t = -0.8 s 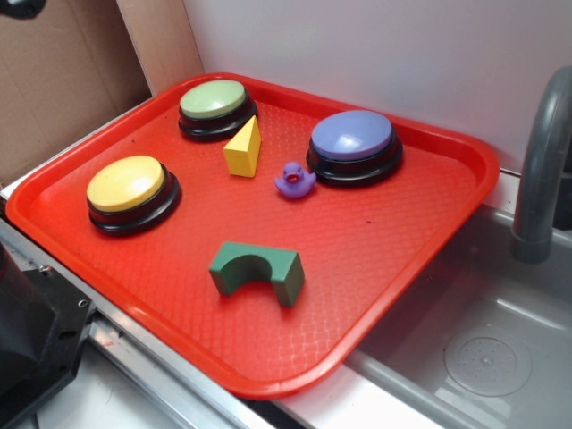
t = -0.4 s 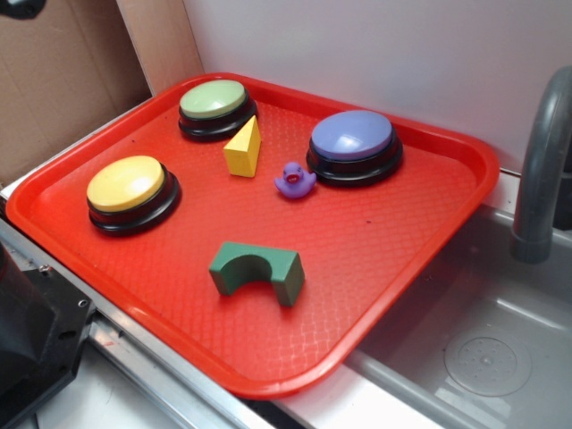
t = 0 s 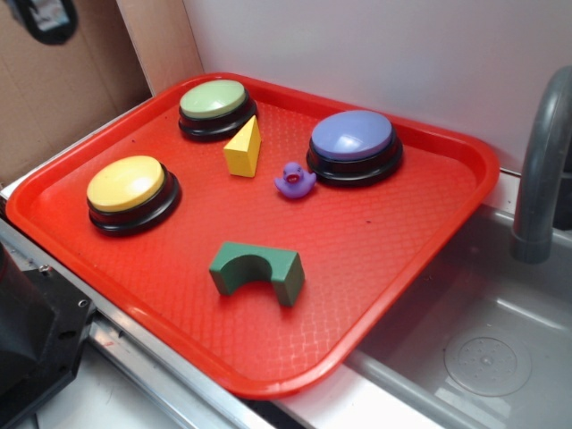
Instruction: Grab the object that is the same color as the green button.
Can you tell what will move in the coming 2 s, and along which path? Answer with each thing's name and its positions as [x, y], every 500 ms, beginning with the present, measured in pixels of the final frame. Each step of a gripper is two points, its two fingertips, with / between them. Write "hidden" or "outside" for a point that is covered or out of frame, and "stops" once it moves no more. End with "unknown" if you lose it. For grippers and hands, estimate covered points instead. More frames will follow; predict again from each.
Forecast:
robot's right gripper: [47, 14]/[75, 40] [174, 43]/[166, 88] [257, 114]/[238, 168] [299, 202]/[277, 259] [314, 244]/[286, 301]

